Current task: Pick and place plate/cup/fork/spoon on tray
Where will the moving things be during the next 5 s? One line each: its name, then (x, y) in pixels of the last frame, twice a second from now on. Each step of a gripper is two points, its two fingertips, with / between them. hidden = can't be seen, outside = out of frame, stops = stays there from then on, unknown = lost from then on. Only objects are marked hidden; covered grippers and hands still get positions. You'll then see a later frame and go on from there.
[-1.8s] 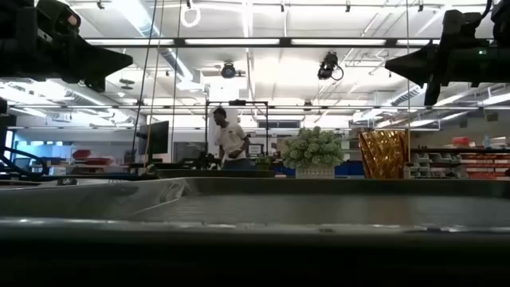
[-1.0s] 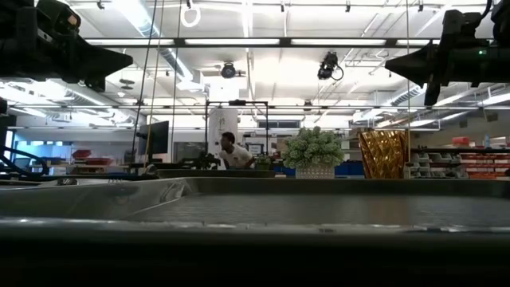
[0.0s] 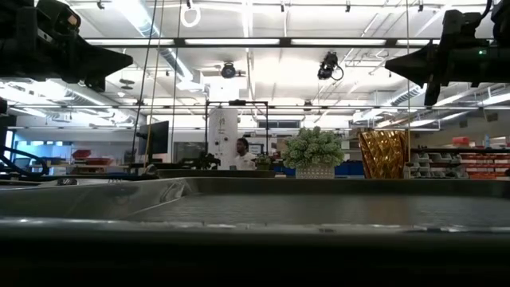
amber faceted cup: (383, 156) (383, 156) (383, 156) (383, 156) (383, 156) (383, 156) (383, 156) (383, 156) (383, 156) (378, 155) (371, 153)
robot's left gripper: (131, 61)/(131, 61) (128, 24)/(128, 24) (143, 34)/(143, 34) (171, 51)/(171, 50) (214, 74)/(214, 73) (256, 87)/(258, 86) (270, 103)/(273, 100) (303, 118)/(310, 114) (330, 123)/(337, 125) (345, 116)/(348, 119) (353, 112)/(355, 116)
robot's right gripper: (386, 65)/(386, 66) (386, 65)/(386, 66) (388, 58)/(387, 59) (389, 56)/(389, 57) (388, 63)/(388, 64) (385, 83)/(385, 83) (395, 101)/(395, 101) (394, 131)/(394, 131) (394, 150)/(394, 150) (386, 159)/(386, 159) (374, 158)/(374, 158)

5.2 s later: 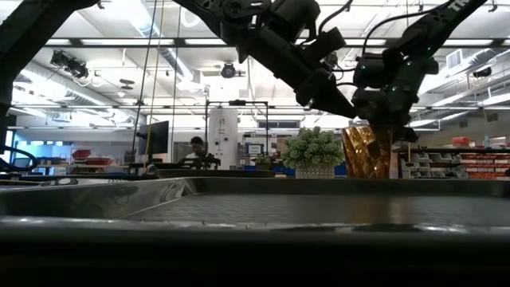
amber faceted cup: (368, 152) (363, 152) (368, 141) (375, 127) (383, 114) (424, 142) (440, 139) (449, 143) (448, 145) (453, 147) (453, 147)
robot's left gripper: (355, 109)/(357, 114) (352, 120)/(352, 124) (343, 127)/(342, 131) (341, 132)/(340, 132) (374, 77)/(374, 77) (422, 101)/(422, 101) (437, 94)/(437, 94) (442, 90)/(441, 94) (439, 90)/(431, 101) (433, 90)/(423, 102) (395, 96)/(392, 105)
robot's right gripper: (370, 156)/(370, 156) (362, 152)/(362, 153) (358, 150)/(358, 150) (358, 149)/(358, 150) (374, 140)/(374, 140) (379, 138)/(379, 139) (376, 137)/(376, 137) stops

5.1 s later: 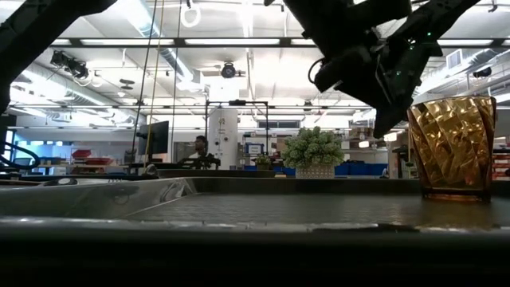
amber faceted cup: (453, 147) (454, 147) (473, 147) stops
robot's left gripper: (390, 102)/(389, 109) (419, 134)/(425, 136) (431, 134)/(442, 135) (409, 139)/(416, 141) (359, 138)/(359, 139) (303, 113)/(303, 114) (248, 88)/(248, 87) (221, 91)/(222, 90) (196, 117)/(197, 115) (180, 141)/(187, 134) (173, 144)/(180, 140)
robot's right gripper: (374, 136)/(374, 136) (372, 136)/(372, 136) (371, 135)/(371, 135) (371, 135)/(371, 135) (352, 127)/(352, 127) (327, 111)/(327, 111) (309, 98)/(309, 98) (283, 108)/(283, 108) (274, 130)/(274, 131) (273, 134)/(274, 133) (270, 145)/(267, 140)

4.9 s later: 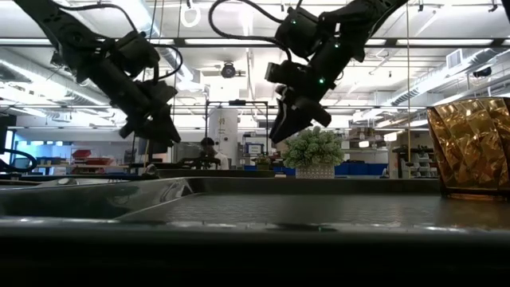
dark round plate: (215, 175) (215, 175) (215, 175) (215, 175) (215, 175) (215, 175) (213, 174) (209, 173) (206, 172) stops
robot's left gripper: (173, 145)/(180, 141) (165, 149)/(170, 148) (158, 160)/(168, 158) (154, 165)/(165, 164) (153, 170)/(164, 168) (155, 170)/(165, 168) (156, 170)/(163, 169) (155, 170)/(161, 170) (153, 172)/(158, 172) (159, 170)/(159, 170) (166, 166)/(166, 166)
robot's right gripper: (273, 143)/(271, 139) (268, 163)/(264, 157) (272, 155)/(277, 154) (276, 163)/(282, 163) (275, 167)/(283, 169) (271, 164)/(280, 168) (268, 175)/(276, 177) (262, 175)/(270, 177) (263, 174)/(265, 175) (260, 171)/(262, 171) (260, 168)/(267, 171)

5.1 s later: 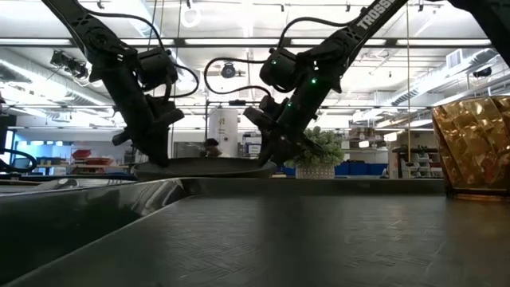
dark round plate: (204, 169) (212, 154) (221, 140) (247, 126) (302, 136) (382, 180) (426, 186) (438, 190) (438, 187) (442, 187) (452, 187)
robot's left gripper: (168, 165)/(168, 165) (173, 160)/(173, 160) (187, 139)/(187, 139) (204, 125)/(204, 125) (247, 130)/(247, 129) (290, 153)/(290, 153) (321, 163)/(322, 163) (325, 166)/(336, 161) (300, 158)/(311, 157) (300, 167)/(307, 169) (321, 173)/(329, 174)
robot's right gripper: (259, 166)/(267, 169) (260, 147)/(269, 152) (283, 109)/(289, 114) (316, 89)/(321, 93) (331, 64)/(335, 70) (347, 49)/(350, 56) (347, 47)/(350, 54) (345, 46)/(349, 53) (345, 45)/(348, 52) (343, 44)/(346, 51) (341, 42)/(344, 49)

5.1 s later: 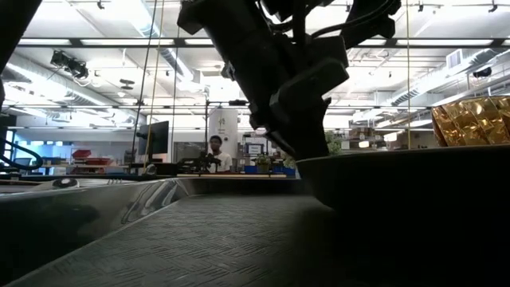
amber faceted cup: (478, 147) (477, 147) (475, 147) (469, 147) (465, 147) stops
dark round plate: (454, 187) (451, 186) (444, 185) (425, 184) (410, 183) stops
grey textured tray: (260, 232) (259, 231) (259, 229) (258, 225) stops
robot's left gripper: (322, 172)/(330, 174) (238, 164)/(240, 169) (219, 178)/(219, 184) (216, 169)/(215, 176) (221, 123)/(224, 129) (186, 128)/(197, 129) (165, 134)/(180, 134) (198, 122)/(214, 119) (139, 145)/(156, 145) (82, 151)/(97, 153) (82, 173)/(104, 173)
robot's right gripper: (341, 41)/(344, 49) (340, 40)/(343, 48) (337, 38)/(340, 45) (337, 38)/(340, 45) (324, 38)/(327, 43) (322, 50)/(324, 52) (336, 42)/(339, 43) (330, 32)/(331, 36) stops

